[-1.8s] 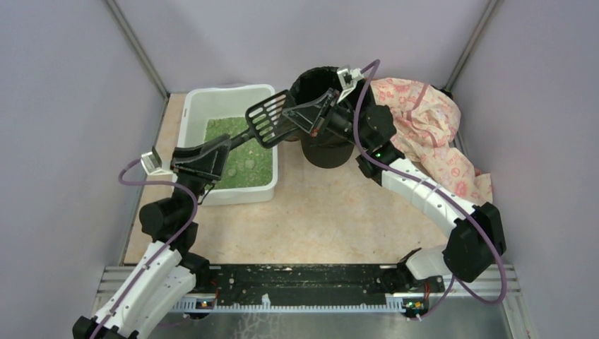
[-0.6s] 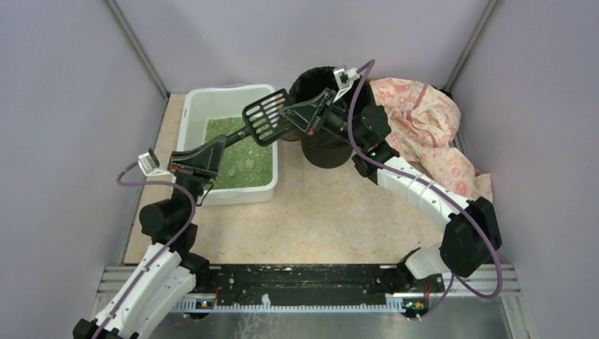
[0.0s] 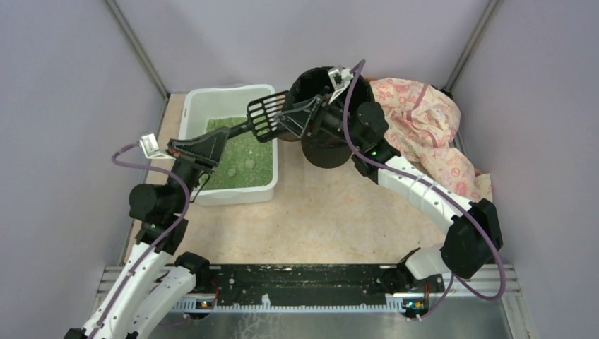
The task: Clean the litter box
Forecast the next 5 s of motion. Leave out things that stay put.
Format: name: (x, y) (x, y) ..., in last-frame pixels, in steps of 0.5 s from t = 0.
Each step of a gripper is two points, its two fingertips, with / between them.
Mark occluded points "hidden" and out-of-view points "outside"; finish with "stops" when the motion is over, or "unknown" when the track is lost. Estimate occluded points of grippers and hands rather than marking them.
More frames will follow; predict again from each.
black slotted litter scoop: (259, 121) (229, 108) (214, 125) (217, 137) (220, 139) (221, 138) (222, 137) (223, 135) (219, 129) stops
robot's left gripper: (226, 126)/(227, 126) (207, 103)/(210, 103) (189, 115)/(192, 114) (195, 127)/(198, 126) (197, 129)/(199, 128) (197, 129)/(199, 128) (200, 128)/(202, 127) (201, 124)/(202, 123) (200, 112)/(202, 111) (195, 119)/(197, 118) (194, 118)/(196, 117)
robot's right gripper: (274, 116)/(282, 109) (286, 116)/(299, 108) (246, 153)/(258, 145) (248, 162)/(260, 156) (261, 161)/(274, 155) (253, 154)/(253, 154) (269, 168)/(270, 168) (277, 171)/(277, 171) (302, 145)/(302, 145) (302, 149)/(303, 149) (299, 159)/(300, 159)

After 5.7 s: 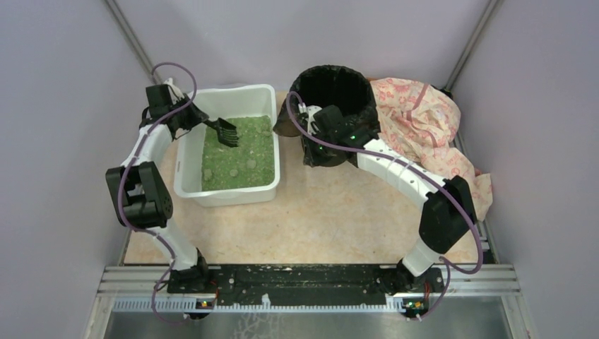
black slotted litter scoop: (220, 129) (223, 129) (223, 129) (230, 126) (234, 122) (234, 119) (235, 114) (236, 111) stops
black bin with bag liner: (329, 112) (330, 112) (330, 112) (330, 109) (327, 106) (325, 105) (324, 106) (324, 105) stops
green litter clump: (265, 131) (265, 131) (265, 131) (258, 127) (251, 122) (250, 117) (251, 111) (251, 107) stops
robot's left gripper: (207, 118)/(208, 117) (227, 128)/(228, 127) (210, 123)/(211, 122) (212, 123)/(212, 121) (210, 114)/(210, 112) (196, 112)/(196, 110) (201, 107)/(200, 105) (214, 109)/(214, 107) (207, 109)/(207, 108) stops
robot's right gripper: (304, 162)/(305, 162) (304, 162)/(305, 162) (304, 162)/(305, 162) (301, 152)/(301, 151) (304, 137)/(305, 137) (302, 151)/(302, 151) (295, 124)/(296, 124) (296, 113)/(298, 112) (297, 112)/(297, 112) (290, 109)/(291, 108) (297, 96)/(300, 94)

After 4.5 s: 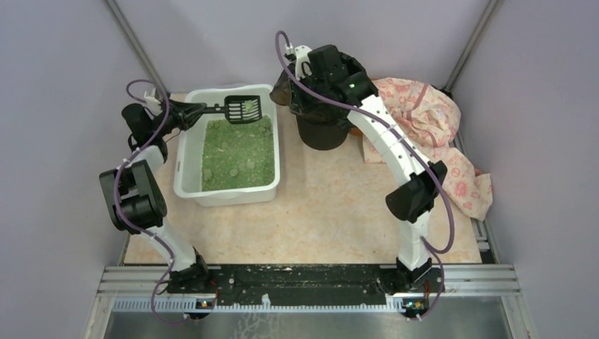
black slotted litter scoop: (234, 110) (233, 109) (247, 110) (243, 108) (239, 107) (230, 96) (248, 75) (288, 83) (291, 82) (290, 74) (267, 90)
black bin with bag liner: (322, 98) (322, 101) (322, 101) (316, 110) (310, 120) stops
green litter clump: (249, 105) (247, 107) (262, 108) (258, 106) (254, 105) (245, 94) (264, 78) (303, 96) hidden hidden hidden
robot's left gripper: (206, 106)/(206, 104) (207, 107)/(206, 105) (221, 104)/(220, 103) (220, 104)/(220, 102) (215, 97)/(215, 95) (206, 100)/(206, 98) (207, 73)/(206, 72) (262, 69)/(263, 68) (286, 66)/(288, 67) (278, 65)/(280, 67) (178, 47)/(181, 45)
robot's right gripper: (290, 109)/(291, 108) (297, 96)/(300, 94) (301, 102)/(308, 99) (301, 102)/(302, 102) (291, 117)/(292, 116) (276, 133)/(287, 127) (286, 115)/(299, 108) (315, 112)/(329, 107) (322, 118)/(336, 114) (319, 118)/(333, 114) (316, 123)/(329, 119)

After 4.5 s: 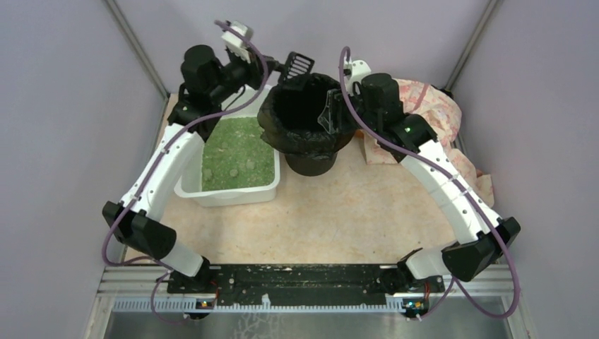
black slotted litter scoop: (289, 69) (266, 92) (242, 114) (232, 128) (245, 126) (256, 129) (247, 132) (235, 131) (223, 128) (212, 126) (211, 126)
white litter box with green litter: (229, 145) (229, 145) (229, 145) (229, 145) (230, 145) (234, 145) (226, 146) (218, 146) stops
green litter clump: hidden hidden hidden hidden hidden hidden hidden (253, 134) (242, 129) (231, 125) (229, 124)
robot's left gripper: (273, 59)/(276, 60) (179, 56)/(181, 55) (197, 115)/(199, 114) (220, 117)/(222, 116) (229, 112)/(231, 111) (241, 121)/(242, 119) (237, 123)/(237, 122) (211, 121)/(212, 120) (202, 122)/(202, 121) (185, 121)/(185, 119) (190, 122)/(189, 120)
robot's right gripper: (319, 119)/(333, 115) (315, 123)/(328, 119) (306, 129)/(318, 126) (302, 129)/(314, 125) (300, 118)/(312, 113) (302, 117)/(314, 112) (302, 117)/(314, 112) (302, 119)/(314, 115) (301, 119)/(313, 115) (299, 115)/(311, 111) (296, 117)/(308, 113)

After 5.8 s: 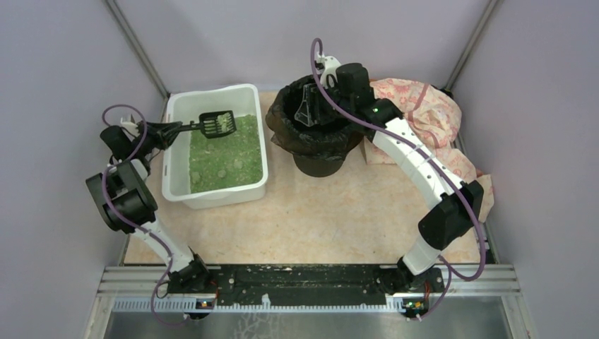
black slotted litter scoop: (209, 125) (209, 126) (207, 118) (210, 112) (215, 105) (224, 90) (257, 78) (291, 77) (302, 80) (282, 63) (236, 80)
green litter clump: (225, 122) (223, 123) (222, 112) (226, 106) (231, 99) (241, 86) (273, 77) (306, 83) hidden hidden hidden
robot's left gripper: (182, 124)/(182, 123) (182, 125)/(181, 123) (179, 118)/(178, 116) (183, 127)/(182, 125) (180, 106)/(179, 104) (193, 88)/(193, 86) (222, 66)/(222, 64) (265, 71)/(266, 70) (287, 57)/(289, 58) (283, 63)/(285, 64) (196, 43)/(198, 42)
robot's right gripper: (296, 116)/(307, 112) (295, 115)/(307, 111) (295, 115)/(307, 111) (295, 116)/(307, 112) (295, 116)/(307, 112) (295, 112)/(306, 108) (299, 108)/(312, 103) (328, 93)/(342, 90) (331, 101)/(345, 99) (329, 101)/(343, 100) (319, 102)/(332, 101)

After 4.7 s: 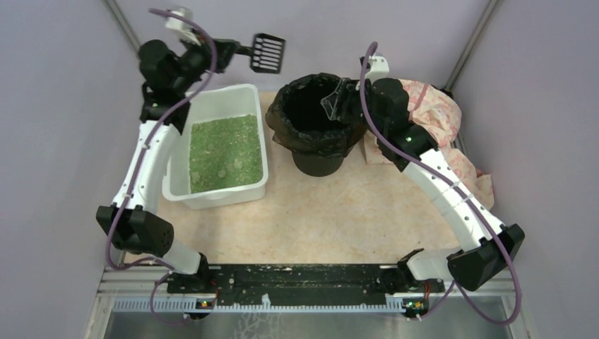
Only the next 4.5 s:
black slotted litter scoop: (259, 52) (215, 104) (190, 142) (186, 145) (185, 141) (191, 138) (199, 136) (207, 134) (209, 133) (219, 135)
robot's left gripper: (237, 41)/(239, 42) (187, 75)/(189, 74) (183, 127)/(186, 126) (176, 127)/(179, 126) (174, 123)/(177, 121) (185, 126)/(187, 125) (198, 130)/(200, 129) (200, 129)/(201, 127) (192, 119)/(193, 118) (204, 124)/(205, 123)
robot's right gripper: (323, 100)/(336, 99) (312, 104)/(325, 103) (308, 109)/(320, 108) (307, 111)/(319, 109) (305, 111)/(317, 110) (301, 107)/(313, 106) (301, 107)/(312, 106) (300, 106)/(312, 105) (299, 109)/(310, 108) (298, 111)/(310, 109)

